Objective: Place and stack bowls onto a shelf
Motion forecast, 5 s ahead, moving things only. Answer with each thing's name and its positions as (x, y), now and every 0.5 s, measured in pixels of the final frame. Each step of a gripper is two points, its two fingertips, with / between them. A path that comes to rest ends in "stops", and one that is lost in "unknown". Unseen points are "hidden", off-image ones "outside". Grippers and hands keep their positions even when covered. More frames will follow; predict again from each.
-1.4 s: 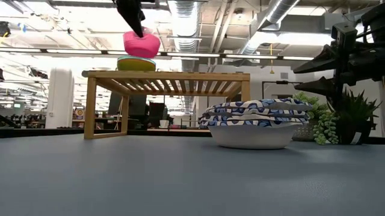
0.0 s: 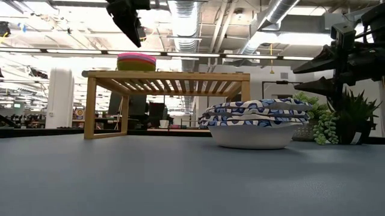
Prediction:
robot's left gripper: (140, 48)/(139, 46) (169, 20)/(167, 15) (222, 49)/(216, 46) (269, 65)/(264, 62) (284, 75)/(286, 73) (282, 71)/(288, 71) (290, 61)/(299, 60) (282, 79)/(293, 80) (289, 89)/(300, 90) (287, 97)/(298, 98) (279, 108)/(285, 109)

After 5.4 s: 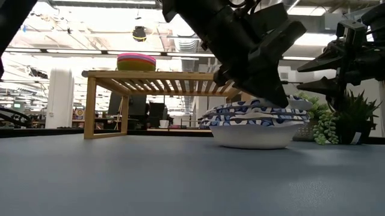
blue-patterned paper bowl: (259, 112) (258, 95) (257, 78) (248, 33) (220, 27) (203, 53) (199, 67) stops
robot's left gripper: (285, 106)/(286, 106) (287, 86)/(288, 86) (284, 46)/(285, 46) outside outside (219, 54)/(219, 54) (214, 68)/(215, 68) (213, 49)/(216, 52) outside (269, 36)/(276, 29) (266, 70)/(272, 68)

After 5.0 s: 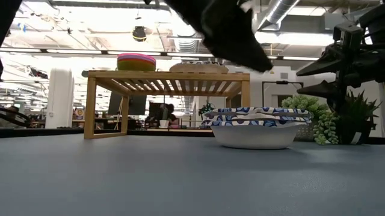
blue-patterned paper bowl: (256, 121) (256, 121) (256, 121) (254, 120) (251, 115) (252, 95) (253, 55) (254, 15) (235, 24) (210, 44) (196, 58)
robot's left gripper: (266, 70)/(272, 68) (227, 103)/(226, 107) (226, 115)/(222, 120) (227, 115)/(224, 119) (226, 116)/(226, 117) (233, 97)/(233, 97) (242, 38)/(242, 38) outside outside (195, 41)/(195, 41) (199, 49)/(199, 49)

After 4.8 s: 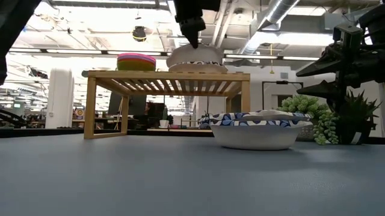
blue-patterned paper bowl: (195, 56) (198, 60) (201, 64) stops
blue-patterned paper bowl: (255, 127) (255, 127) (255, 127) (255, 127) (255, 127) (255, 127) (255, 127) (255, 127) (255, 127) (254, 126) (255, 119)
robot's left gripper: (197, 47)/(197, 47) (202, 49)/(202, 50) (210, 43)/(211, 46) (240, 3)/outside (262, 62)/(265, 57) (259, 84)/(261, 82) (261, 101)/(264, 102) (258, 107)/(260, 109) (252, 112)/(254, 114) (246, 117)/(247, 118) (247, 117)/(247, 117)

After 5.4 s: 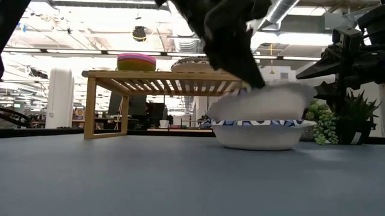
blue-patterned paper bowl: (260, 107) (257, 80) (263, 27) (239, 7) (211, 21) (202, 51) (203, 58) stops
robot's left gripper: (262, 89)/(262, 89) (257, 46)/(257, 46) outside outside (205, 13)/(205, 13) (213, 42)/(213, 42) (212, 50)/(212, 50) (215, 41)/(218, 42) (238, 6)/outside (251, 53)/(254, 49) (237, 111)/(235, 113)

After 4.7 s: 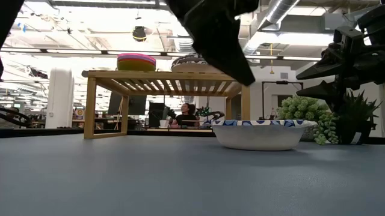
blue-patterned paper bowl: (258, 134) (257, 129) (256, 124) (271, 105) (276, 75) (261, 38) (257, 16) (237, 2) (214, 23) (204, 47) (205, 51)
robot's left gripper: (251, 82)/(253, 81) (234, 115)/(231, 119) (232, 127)/(231, 130) (249, 107)/(249, 107) (242, 40)/(242, 40) outside outside outside (206, 1)/(206, 1) (196, 39)/(196, 39) (200, 43)/(200, 44)

